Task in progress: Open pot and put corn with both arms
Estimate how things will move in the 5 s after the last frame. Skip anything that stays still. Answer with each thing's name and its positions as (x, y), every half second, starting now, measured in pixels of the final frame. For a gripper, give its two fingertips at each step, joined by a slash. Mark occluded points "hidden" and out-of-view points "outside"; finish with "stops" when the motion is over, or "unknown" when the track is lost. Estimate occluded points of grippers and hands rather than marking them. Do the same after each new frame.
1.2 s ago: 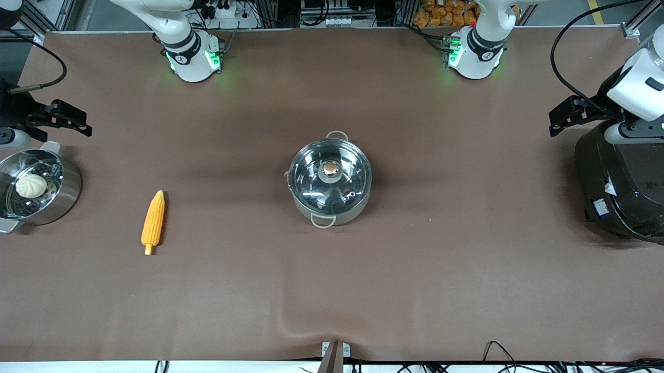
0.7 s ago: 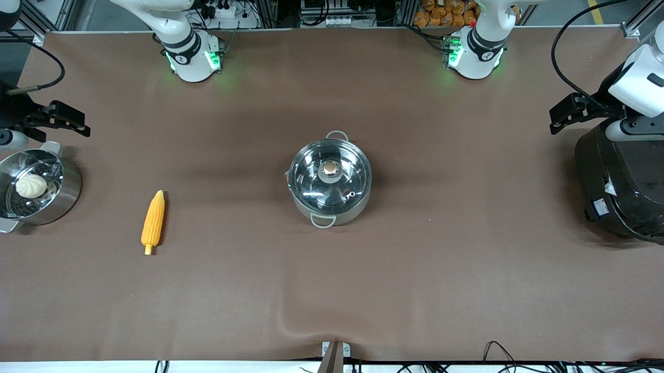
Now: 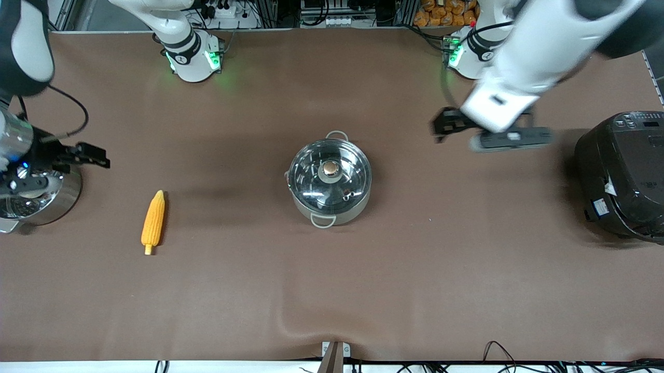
yellow corn cob: (154, 222) (154, 222) (154, 222) (154, 222) (154, 222) (154, 218) (155, 214) (189, 197) (235, 178) (280, 171) (315, 175)
glass pot lid with knob: (330, 175) (330, 175) (330, 175) (330, 175) (330, 175) (330, 175) (330, 175) (341, 178) (368, 185) (420, 198) (466, 207)
robot's left gripper: (440, 140)/(480, 137) (349, 158)/(382, 147) (325, 170)/(355, 157) (319, 175)/(348, 163) (316, 177)/(344, 165) (316, 176)/(340, 164) (321, 174)/(335, 167) (321, 174)/(336, 167) (360, 179)/(375, 170) (416, 198)/(432, 188) (467, 212)/(482, 203)
robot's right gripper: (70, 169)/(107, 164) (102, 205)/(132, 202) (134, 223)/(161, 220) (136, 225)/(163, 222) (139, 225)/(162, 222) (145, 224)/(158, 223) (148, 218)/(161, 217) (182, 203)/(194, 201) (222, 182)/(236, 179) (281, 170)/(294, 169) (311, 174)/(324, 172)

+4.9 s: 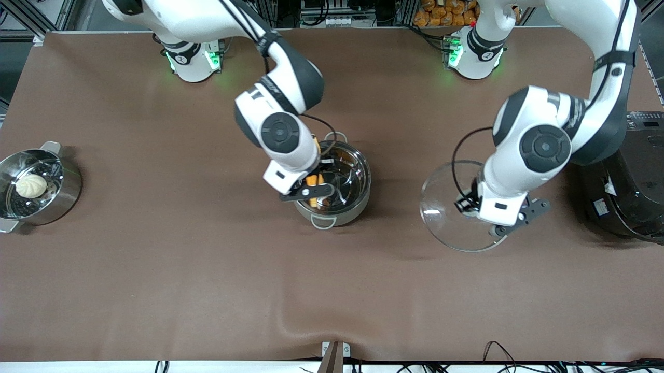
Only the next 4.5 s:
yellow corn cob: (313, 174) (320, 176) (327, 178) stops
robot's left gripper: (462, 207)/(477, 198) (473, 214)/(487, 207) (457, 216)/(470, 210) (458, 222)/(476, 213) (493, 218)/(522, 200) (532, 186)/(571, 173) (559, 169)/(602, 158) (568, 160)/(612, 151) (556, 146)/(599, 140) (553, 140)/(598, 137)
robot's right gripper: (306, 173)/(319, 171) (317, 178)/(330, 175) (318, 179)/(330, 176) (316, 177)/(338, 172) (300, 187)/(330, 182) (227, 201)/(259, 192) (148, 197)/(183, 189) (74, 166)/(113, 159) (49, 136)/(92, 130) (47, 134)/(89, 129)

